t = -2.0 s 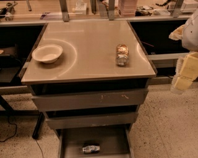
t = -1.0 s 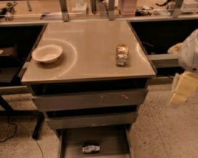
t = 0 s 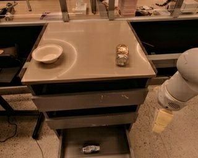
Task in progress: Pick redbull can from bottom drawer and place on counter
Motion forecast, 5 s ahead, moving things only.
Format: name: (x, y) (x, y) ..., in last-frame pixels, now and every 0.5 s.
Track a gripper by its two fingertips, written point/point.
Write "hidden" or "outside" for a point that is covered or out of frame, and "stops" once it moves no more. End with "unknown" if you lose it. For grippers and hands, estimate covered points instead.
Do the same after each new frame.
robot gripper: (154, 90)/(156, 133) (144, 104)/(145, 145) (134, 114)/(136, 152) (127, 119)/(129, 155) (116, 123)/(119, 156) (112, 125)/(116, 157) (107, 129)/(110, 157) (104, 134)/(107, 157) (101, 136)/(105, 157) (99, 136)/(102, 157) (97, 136)/(100, 157)

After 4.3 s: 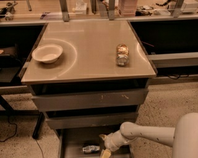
robot gripper: (99, 136)/(103, 157) (98, 136)/(101, 157) (96, 136)/(98, 157) (95, 136)/(96, 157) (95, 136)/(96, 157) (95, 136)/(96, 157) (95, 136)/(96, 157) (95, 136)/(96, 157) (94, 140)/(93, 157) (92, 144)/(90, 155) (92, 145)/(90, 155)

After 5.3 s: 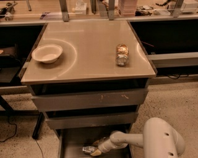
silver and blue Red Bull can: (92, 150) (97, 148) (102, 147) (106, 145) (108, 146) (109, 149) (109, 150) (109, 149) (108, 147) (105, 140) (102, 132)
robot gripper: (92, 145)/(91, 155) (98, 143)/(96, 153) (103, 142)/(101, 152) (107, 141)/(105, 151) (108, 142)/(106, 151) (110, 144)/(108, 155) (110, 144)/(108, 156) (109, 143)/(107, 155) (109, 141)/(107, 154) (106, 133)/(104, 146) (103, 125)/(101, 139)

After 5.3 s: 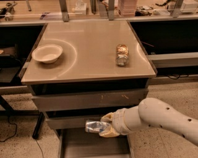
silver and blue Red Bull can: (100, 127) (98, 113) (98, 98) (97, 94) (95, 83) (93, 67) (91, 60) (86, 56) (80, 52) (75, 49) (77, 48)
robot gripper: (101, 120)/(99, 134) (99, 106)/(97, 120) (99, 91)/(97, 105) (97, 87)/(96, 101) (96, 75)/(94, 90) (94, 59)/(93, 74) (92, 52)/(91, 67) (87, 49)/(86, 64) (81, 45)/(80, 59) (77, 42)/(75, 55) (79, 42)/(77, 54)

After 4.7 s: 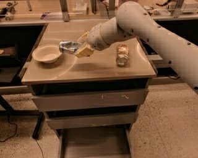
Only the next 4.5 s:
silver and blue Red Bull can: (74, 48) (79, 48) (81, 49) (82, 52) (83, 54) stops
robot gripper: (76, 42)/(75, 55) (81, 41)/(79, 53) (83, 43)/(81, 55) (84, 46)/(81, 57) (84, 47)/(82, 59) (84, 47)/(82, 59) (84, 47)/(82, 60) (85, 44)/(82, 63) (89, 37)/(85, 69) (86, 27)/(82, 61)

